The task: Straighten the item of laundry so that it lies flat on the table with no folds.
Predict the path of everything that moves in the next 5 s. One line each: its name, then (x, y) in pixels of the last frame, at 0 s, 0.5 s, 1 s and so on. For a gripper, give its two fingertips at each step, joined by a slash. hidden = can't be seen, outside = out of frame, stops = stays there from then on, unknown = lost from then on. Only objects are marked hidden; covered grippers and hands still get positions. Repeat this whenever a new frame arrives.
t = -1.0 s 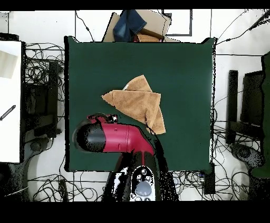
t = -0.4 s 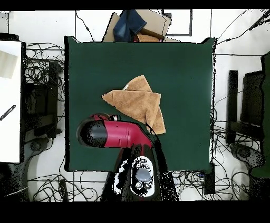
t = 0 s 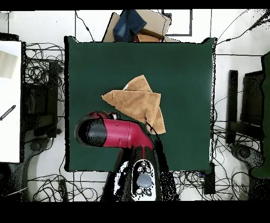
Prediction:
gripper: (102, 113)/(111, 113) (102, 109)/(112, 109) (105, 107)/(114, 107) (104, 105)/(113, 105) (105, 100)/(114, 100) (105, 102)/(114, 104) (103, 96)/(111, 97) (102, 92)/(110, 94) stops

